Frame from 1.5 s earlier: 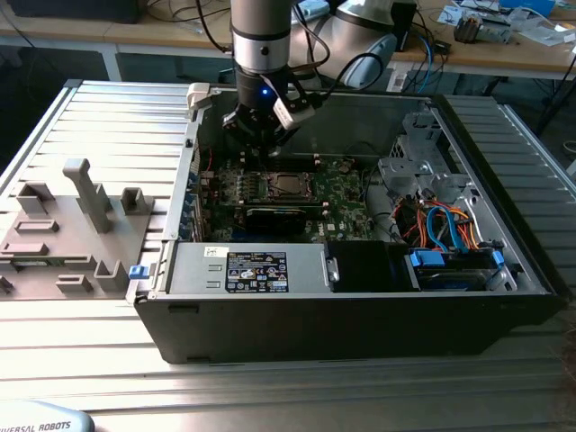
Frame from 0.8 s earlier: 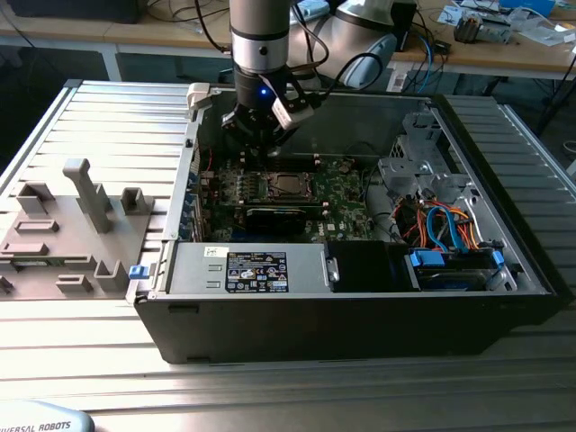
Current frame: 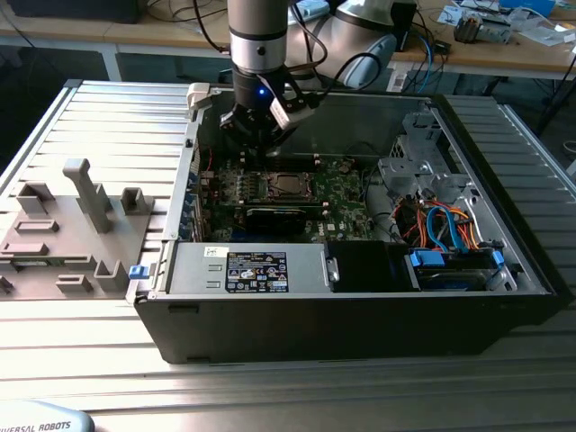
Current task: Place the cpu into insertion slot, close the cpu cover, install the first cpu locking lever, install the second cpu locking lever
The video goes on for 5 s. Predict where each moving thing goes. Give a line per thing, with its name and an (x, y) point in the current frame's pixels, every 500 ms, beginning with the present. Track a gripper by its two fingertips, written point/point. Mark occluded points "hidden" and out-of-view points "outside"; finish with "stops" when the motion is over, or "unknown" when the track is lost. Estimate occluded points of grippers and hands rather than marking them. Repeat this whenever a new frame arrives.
gripper: (262, 163)/(261, 163) (260, 163)/(260, 163) (258, 163)/(258, 163) (257, 163)/(257, 163) (257, 163)/(257, 163) (257, 163)/(256, 163) (256, 163)/(256, 163) (256, 163)/(255, 163) (253, 163)/(253, 163) (252, 161)/(252, 161) (252, 157)/(251, 157)

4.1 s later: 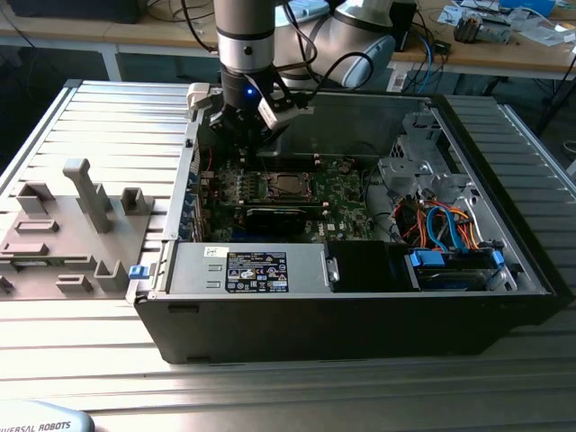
gripper: (253, 163)/(252, 163) (252, 160)/(252, 160) (251, 156)/(251, 156) (251, 152)/(251, 152) (253, 151)/(252, 151) (255, 151)/(255, 151) (256, 151)/(256, 151) stops

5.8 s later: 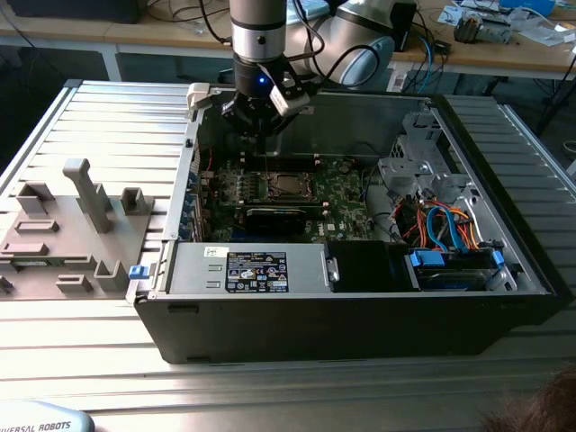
thin metal CPU locking lever: (266, 164) (267, 164) (267, 164) (267, 164) (267, 164) (268, 164) (268, 164) (275, 165) (283, 165) stops

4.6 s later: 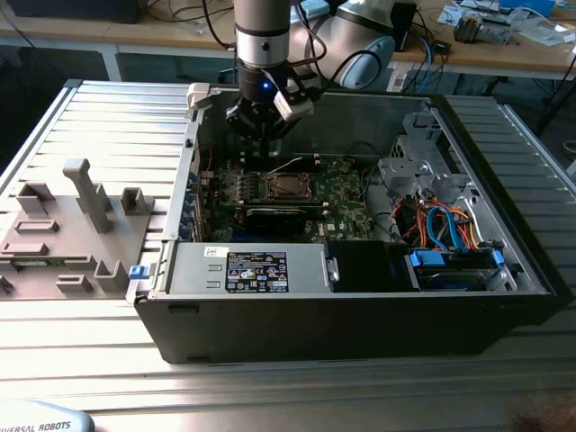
gripper: (265, 155)/(264, 155) (265, 156)/(264, 156) (267, 157)/(266, 157) (270, 159)/(269, 159) (273, 161)/(273, 161) (276, 162)/(275, 162) (278, 164)/(278, 164) (281, 166)/(281, 166) (284, 167)/(284, 167) (287, 168)/(287, 168) (289, 168)/(289, 168)

